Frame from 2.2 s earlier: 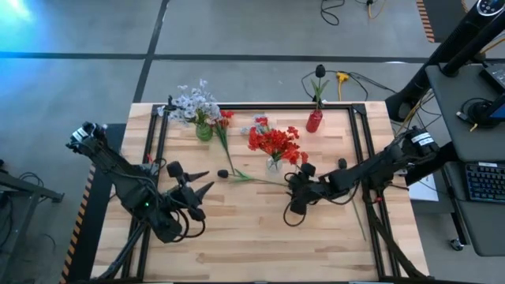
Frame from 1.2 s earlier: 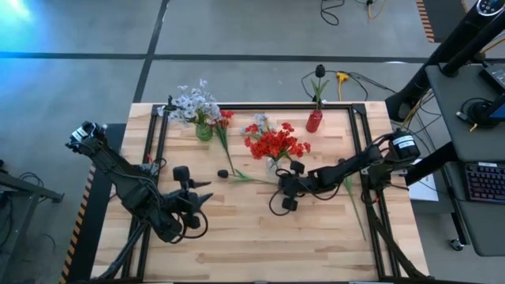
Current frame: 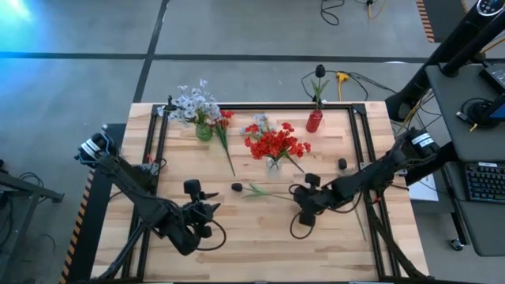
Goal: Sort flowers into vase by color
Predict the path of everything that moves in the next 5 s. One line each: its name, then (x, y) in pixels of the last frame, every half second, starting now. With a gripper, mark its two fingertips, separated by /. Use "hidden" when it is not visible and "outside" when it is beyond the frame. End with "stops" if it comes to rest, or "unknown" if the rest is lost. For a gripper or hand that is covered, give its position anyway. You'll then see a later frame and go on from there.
black tulip with green stem: (264, 193) (265, 194) (265, 194) (265, 194) (267, 188) (271, 178) (286, 149) (302, 116) (319, 82) (318, 79) (317, 76)
robot's left gripper: (218, 194)/(220, 203) (219, 193)/(221, 201) (219, 190)/(221, 198) (219, 190)/(222, 198) (219, 190)/(221, 198) (219, 189)/(221, 196) (219, 187)/(222, 195) (219, 186)/(222, 193) (219, 185)/(222, 192) (220, 179)/(223, 186) (220, 178)/(223, 185)
robot's right gripper: (295, 201)/(295, 201) (295, 204)/(296, 199) (270, 201)/(272, 194) (264, 198)/(266, 193) (263, 199)/(263, 199) (267, 179)/(267, 179) (287, 145)/(288, 145) (305, 111)/(305, 110) (317, 79)/(317, 79) (323, 71)/(323, 71) (317, 75)/(317, 75)

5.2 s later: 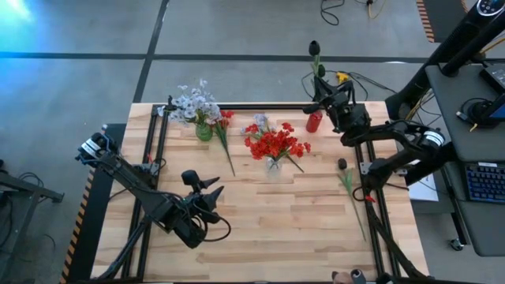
black tulip with green stem: (317, 75) (313, 76) (311, 76) (310, 76) (309, 77) (308, 79) (311, 82) (313, 85) stops
robot's right gripper: (315, 76)/(315, 76) (310, 76)/(311, 75) (309, 77)/(310, 76) (308, 77)/(308, 77) (308, 78)/(308, 78) (306, 79)/(307, 79) (307, 79)/(311, 76) (307, 80)/(312, 77) (312, 83)/(318, 79) (308, 74)/(317, 68) (304, 65)/(317, 57)

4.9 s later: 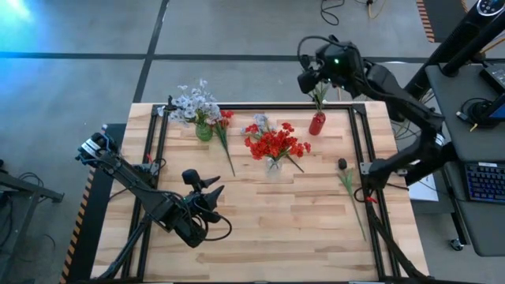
robot's right gripper: (304, 67)/(316, 60) (302, 61)/(319, 53) (295, 65)/(311, 56) (294, 65)/(309, 57) (300, 63)/(310, 57) (300, 63)/(309, 58) (302, 62)/(308, 59) (308, 60)/(310, 59) (313, 64)/(319, 61) (314, 73)/(322, 68) (319, 72)/(328, 67)

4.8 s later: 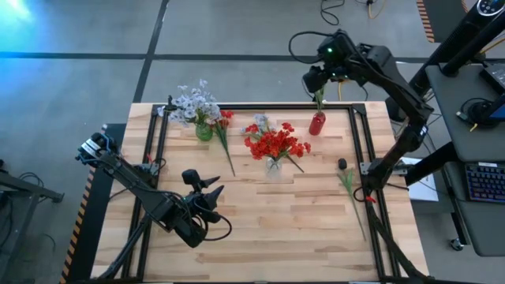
robot's left gripper: (220, 177)/(223, 184) (220, 178)/(223, 184) (220, 179)/(223, 186) (220, 179)/(223, 186) (220, 179)/(223, 186) (220, 179)/(223, 186) (220, 179)/(223, 186) (223, 180)/(227, 187) (234, 184)/(238, 192) (236, 180)/(239, 188) (232, 178)/(235, 186)
robot's right gripper: (315, 74)/(324, 69) (322, 76)/(332, 70) (318, 102)/(326, 95) (310, 111)/(319, 106) (312, 107)/(320, 103) (309, 105)/(318, 100) (310, 103)/(318, 98) (320, 100)/(329, 95) (332, 98)/(341, 93) (323, 94)/(332, 89) (321, 100)/(330, 96)

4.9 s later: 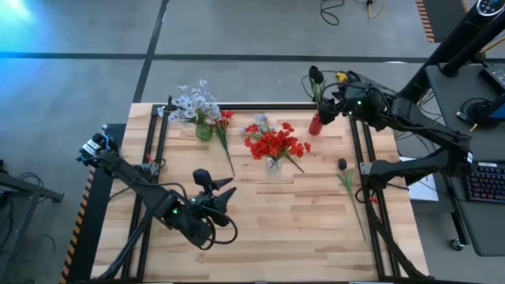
robot's right gripper: (322, 98)/(331, 94) (315, 108)/(323, 103) (307, 106)/(316, 102) (306, 103)/(318, 97) (308, 103)/(320, 97) (308, 98)/(321, 93) (306, 102)/(318, 96) (307, 104)/(317, 96) (304, 106)/(314, 98) (303, 104)/(313, 96) (313, 100)/(324, 93)

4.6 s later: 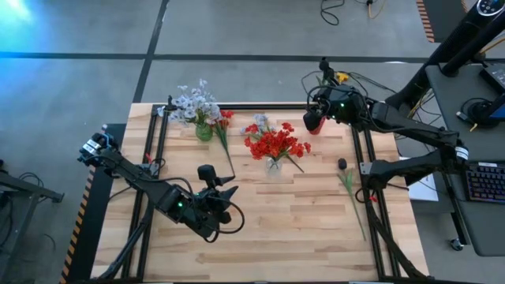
robot's left gripper: (235, 177)/(237, 185) (235, 177)/(237, 184) (235, 176)/(237, 184) (236, 170)/(238, 178) (236, 168)/(238, 175) (236, 164)/(238, 171) stops
robot's right gripper: (303, 104)/(313, 96) (315, 100)/(327, 94) (320, 88)/(332, 83) (315, 65)/(328, 58) (316, 59)/(331, 52) (316, 63)/(333, 56) (312, 66)/(327, 58) (314, 65)/(326, 60) (317, 64)/(326, 60) (319, 63)/(329, 59) (310, 68)/(325, 60)

